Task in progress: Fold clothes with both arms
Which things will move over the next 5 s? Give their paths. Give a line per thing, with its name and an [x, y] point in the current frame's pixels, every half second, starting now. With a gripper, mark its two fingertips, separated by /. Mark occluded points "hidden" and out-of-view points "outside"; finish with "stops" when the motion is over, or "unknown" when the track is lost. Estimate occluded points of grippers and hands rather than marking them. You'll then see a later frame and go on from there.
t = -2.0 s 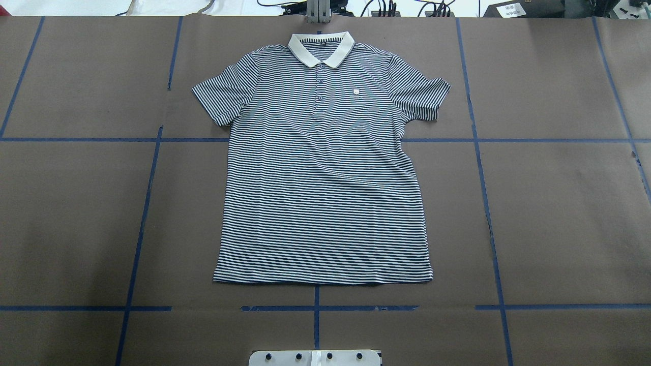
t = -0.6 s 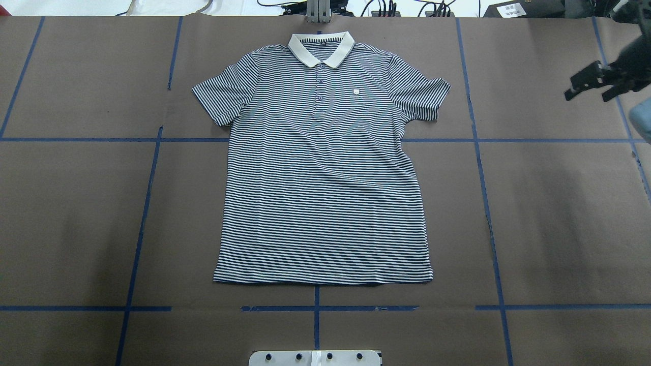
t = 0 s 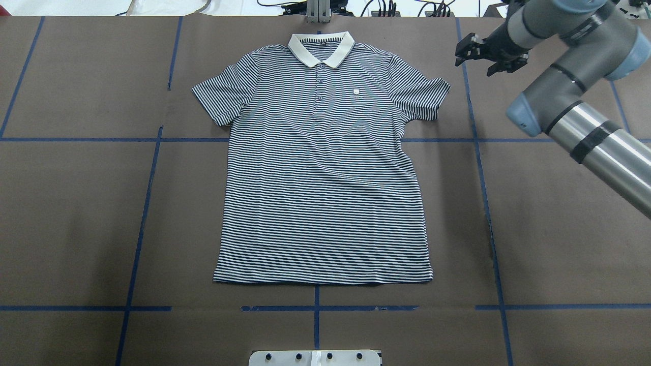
robot's left gripper: outside outside outside outside outside outside outside outside outside [9, 100]/[35, 111] [133, 94]/[164, 98]
robot's right gripper: [457, 64]/[487, 73] [436, 71]/[460, 79] [440, 77]/[460, 84] [442, 83]/[455, 87] [438, 87]/[450, 91] [440, 86]/[440, 86] [408, 81]/[408, 81] [369, 76]/[370, 76] [362, 73]/[369, 75] [348, 66]/[376, 71] [362, 63]/[395, 71]

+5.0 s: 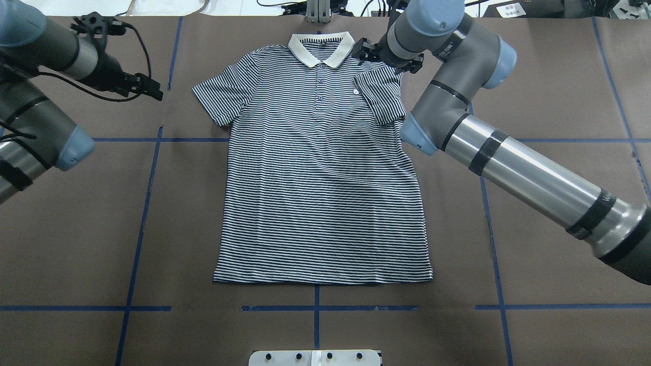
robot's left gripper: [131, 94]/[162, 98] [179, 85]/[205, 86] [181, 79]/[200, 80] [185, 80]/[203, 82] [190, 85]/[206, 87] [192, 88]/[206, 90] [212, 79]/[213, 79] [258, 81]/[259, 81] [275, 93]/[276, 93] [277, 89]/[279, 89] [268, 94]/[288, 92]
robot's right gripper: [361, 62]/[395, 71] [385, 71]/[418, 81] [389, 76]/[422, 86] [388, 77]/[422, 87] [388, 78]/[421, 87] [388, 78]/[421, 87] [388, 77]/[421, 87] [388, 78]/[421, 88] [388, 80]/[421, 90] [386, 83]/[420, 92] [369, 113]/[402, 127]

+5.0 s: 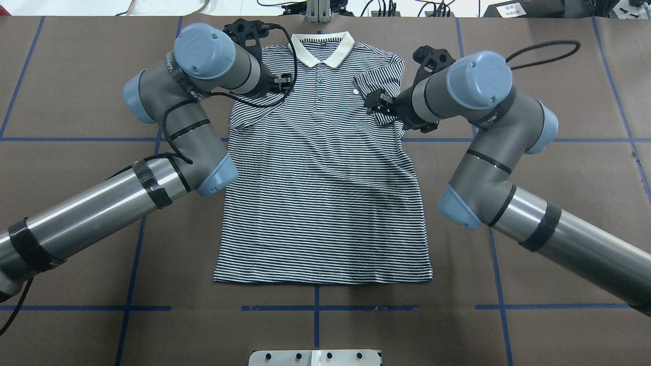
robot's left gripper: [268, 93]/[288, 91] [253, 111]/[274, 109] [247, 116]/[269, 113] [246, 118]/[269, 114] [243, 122]/[266, 118] [241, 124]/[263, 120] [243, 143]/[265, 138] [212, 213]/[236, 208] [202, 258]/[227, 252] [205, 271]/[229, 265] [211, 277]/[233, 273]
robot's right gripper: [370, 111]/[402, 126] [366, 184]/[400, 204] [396, 242]/[425, 265] [405, 261]/[431, 282] [413, 265]/[437, 282] [423, 272]/[427, 275] stops

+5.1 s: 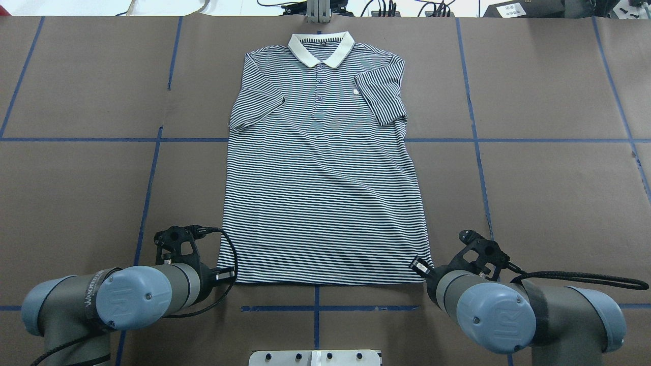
striped polo shirt: [322, 167] [323, 168] [325, 176] [333, 213] [332, 191] [330, 168] [329, 145] [329, 141] stops
robot's left gripper: [212, 277]/[232, 273] [222, 275]/[223, 275] [223, 279]/[224, 279] [220, 320]/[220, 320] [239, 269]/[239, 269] [246, 151]/[246, 150] [233, 100]/[234, 100] [229, 93]/[229, 93] [231, 88]/[232, 88] [237, 86]/[237, 85] [242, 81]/[242, 81]
robot's right gripper: [427, 273]/[428, 274] [428, 273]/[428, 274] [434, 283]/[434, 283] [449, 319]/[450, 319] [436, 264]/[437, 264] [416, 168]/[416, 168] [413, 110]/[414, 110] [411, 92]/[412, 92] stops

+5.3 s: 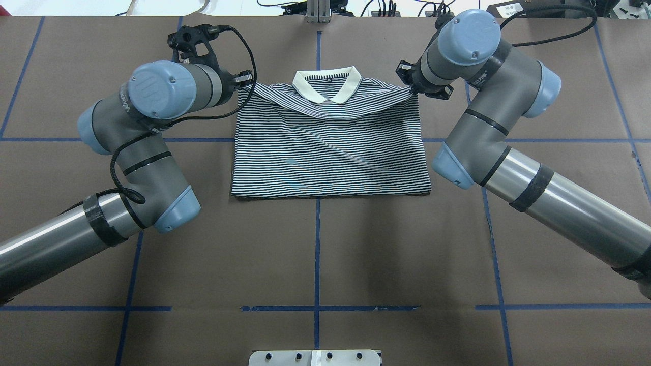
robot's right gripper: [412, 90]/[413, 91] [421, 88]/[422, 89] [421, 87]/[422, 87] [417, 83]/[417, 83] [414, 89]/[415, 89] [414, 91]/[416, 92] [409, 87]/[422, 93] [409, 107]/[428, 117] [409, 155]/[431, 169] [412, 172]/[434, 185] [414, 177]/[433, 188]

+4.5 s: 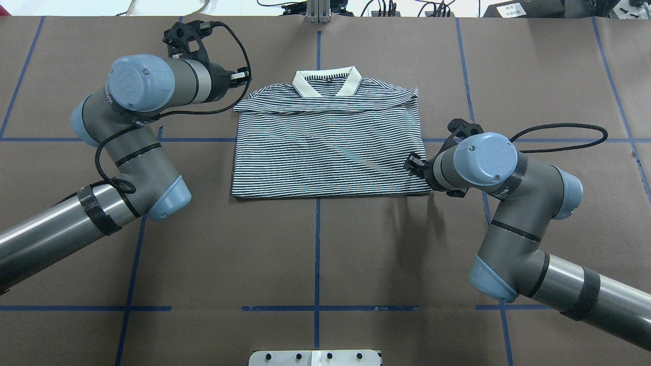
striped polo shirt: [330, 138] [330, 138] [330, 138] [346, 163] [384, 238] [393, 258] stops
robot's left gripper: [240, 81]/[247, 79] [240, 82]/[247, 80] [239, 83]/[246, 81] [241, 82]/[247, 80] [255, 87]/[263, 84] [246, 120]/[257, 115] [258, 183]/[272, 176] [262, 223]/[279, 215] [264, 246]/[282, 238] [264, 248]/[279, 242] [271, 241]/[272, 241]
robot's right gripper: [412, 172]/[434, 186] [415, 177]/[433, 188] [427, 185]/[428, 185] [438, 229]/[438, 230] [453, 341]/[454, 342] [444, 354]/[468, 365] [438, 289]/[478, 314] [435, 273]/[474, 299] stops

